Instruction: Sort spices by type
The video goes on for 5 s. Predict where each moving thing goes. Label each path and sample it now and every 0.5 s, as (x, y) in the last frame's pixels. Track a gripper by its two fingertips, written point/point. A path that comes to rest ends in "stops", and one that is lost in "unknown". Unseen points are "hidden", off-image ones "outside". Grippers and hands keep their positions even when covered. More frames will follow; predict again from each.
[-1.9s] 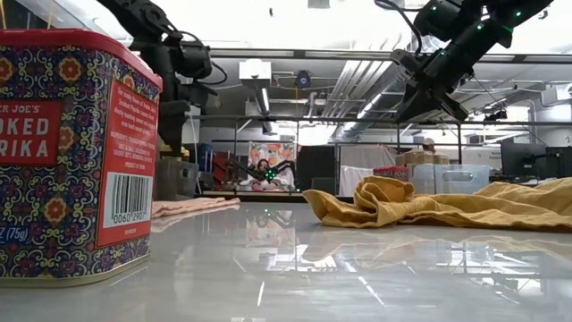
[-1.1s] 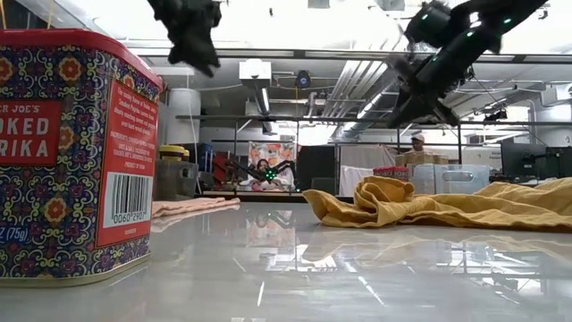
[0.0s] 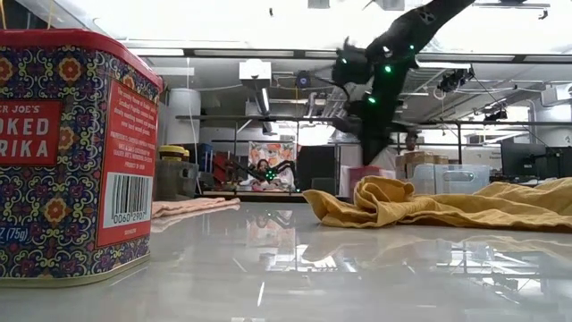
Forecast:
smoked paprika tin with red lid: (366, 186) (314, 183) (265, 178) (235, 174) stops
robot's left gripper: outside outside outside outside outside outside outside (148, 70)/outside (129, 108)/(45, 59) outside outside
robot's right gripper: (368, 171)/(368, 171) (321, 160)/(321, 160) (264, 130)/(264, 130) (292, 46)/(292, 46) (403, 40)/(403, 40) (421, 49)/(421, 49) (437, 61)/(437, 61) stops

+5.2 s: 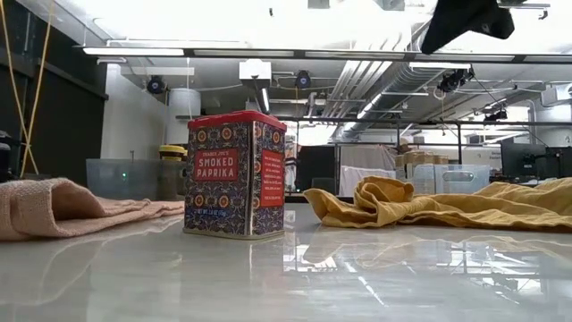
smoked paprika tin with red lid: (235, 174) (235, 174) (235, 174) (235, 174) (235, 174) (235, 174) (235, 174) (232, 174) (234, 174) (234, 174) (230, 151)
robot's left gripper: outside outside outside outside outside (267, 21)/outside (282, 102)/(235, 86) (283, 107)/(238, 88) (273, 96)/(223, 64) (264, 133)/(218, 114) (267, 138)/(238, 126)
robot's right gripper: (427, 54)/(427, 54) (421, 48)/(421, 48) (424, 48)/(424, 48) (424, 48)/(424, 48) (414, 38)/(414, 38) (410, 33)/(410, 33) (413, 33)/(413, 33) (414, 33)/(414, 34) stops

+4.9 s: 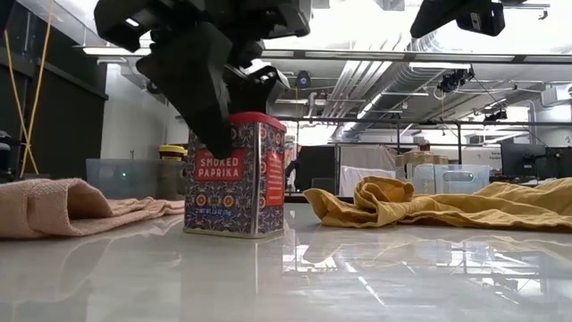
smoked paprika tin with red lid: (235, 174) (221, 106) hidden hidden hidden hidden hidden hidden hidden hidden hidden
robot's left gripper: (271, 139)/(237, 126) outside outside outside outside outside outside outside outside outside (155, 15)/(155, 15)
robot's right gripper: (416, 36)/(416, 36) (416, 37)/(416, 37) (417, 37)/(417, 37) (417, 37)/(417, 37) (420, 36)/(420, 36) (426, 41)/(426, 41) (426, 41)/(426, 41) (426, 41)/(426, 41) (426, 41)/(426, 41) (404, 28)/(404, 28) (402, 31)/(402, 31)

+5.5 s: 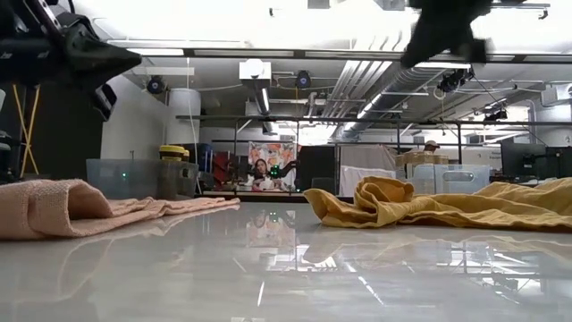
robot's right gripper: (408, 65)/(408, 65) (345, 74)/(345, 74) (416, 58)/(416, 58) (422, 84)/(422, 84) (440, 151)/(440, 151) (443, 87)/(443, 87) (445, 77)/(445, 77) (444, 90)/(444, 90) stops

